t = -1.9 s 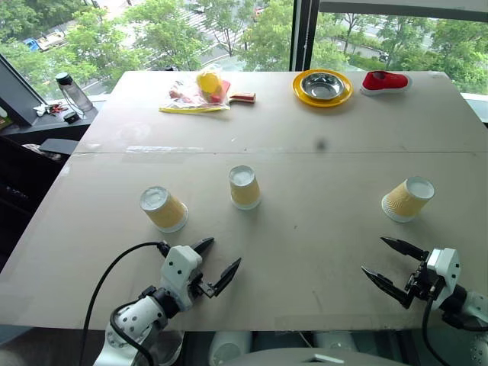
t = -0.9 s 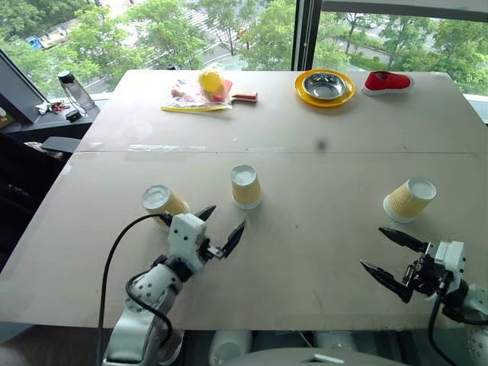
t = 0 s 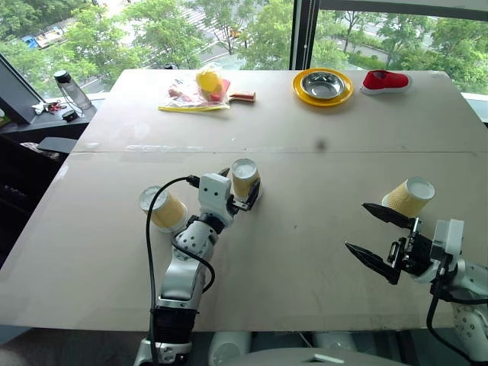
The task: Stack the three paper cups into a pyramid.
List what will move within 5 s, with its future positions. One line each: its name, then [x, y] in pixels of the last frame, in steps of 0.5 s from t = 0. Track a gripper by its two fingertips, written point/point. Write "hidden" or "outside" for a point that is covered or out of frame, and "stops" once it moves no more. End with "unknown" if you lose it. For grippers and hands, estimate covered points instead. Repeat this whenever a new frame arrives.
yellow paper cup: [246, 180] [245, 179] [265, 177] [287, 178] [285, 178] [284, 178] [282, 178] [281, 178] stops
yellow paper cup: [408, 199] [408, 199] [408, 199] [408, 199] [408, 199] [408, 199] [409, 197] [410, 196] [379, 193] [326, 181] [310, 178]
left gripper: [230, 168]/[260, 178] [231, 168]/[257, 176] [253, 165]/[278, 175] [276, 163]/[299, 175] [283, 163]/[306, 187] [295, 172]/[316, 205] [303, 176]/[324, 212] [304, 173]/[326, 209] [277, 179]/[302, 209] [249, 189]/[279, 211] [243, 190]/[274, 211]
right gripper: [362, 204]/[345, 242] [363, 201]/[345, 237] [369, 198]/[350, 233] [378, 193]/[352, 220] [413, 177]/[378, 200] [436, 180]/[398, 193] [441, 185]/[404, 191] [436, 183]/[404, 186] [400, 176]/[372, 184] [342, 162]/[317, 175] [323, 159]/[300, 173]

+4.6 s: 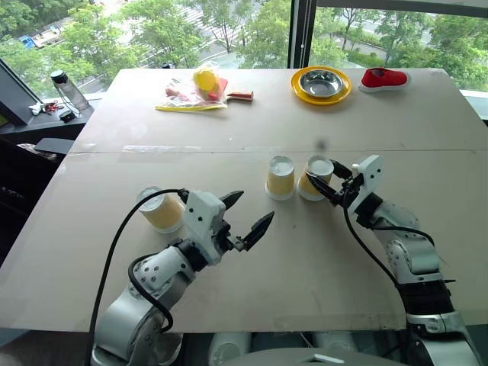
yellow paper cup: [160, 210] [160, 210] [160, 210] [158, 210] [159, 209] [159, 207] [154, 206] [154, 206] [164, 187] [219, 123] [292, 136]
left gripper: [244, 191]/[274, 211] [243, 190]/[274, 210] [243, 185]/[274, 207] [215, 194]/[250, 209] [166, 199]/[208, 203] [124, 203]/[172, 199] [127, 195]/[170, 191] [130, 190]/[169, 187] [144, 171]/[173, 169] [202, 98]/[232, 107] [291, 106]/[312, 127]
right gripper: [329, 159]/[306, 172] [322, 159]/[299, 173] [319, 159]/[291, 176] [339, 169]/[318, 192] [335, 177]/[323, 212] [331, 184]/[325, 226] [327, 181]/[322, 224] [323, 183]/[319, 228] [329, 183]/[325, 228] [358, 173]/[346, 211] [377, 177]/[358, 211]

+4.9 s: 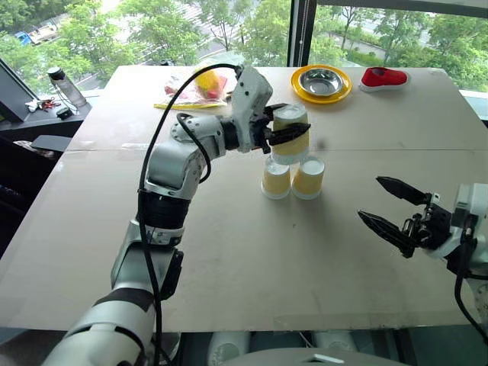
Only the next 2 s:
yellow paper cup: [291, 134] [297, 141] [298, 146] stops
left gripper: [289, 104]/[311, 125] [299, 113]/[317, 135] [303, 118]/[319, 145] [303, 100]/[321, 132] [293, 83]/[314, 114]

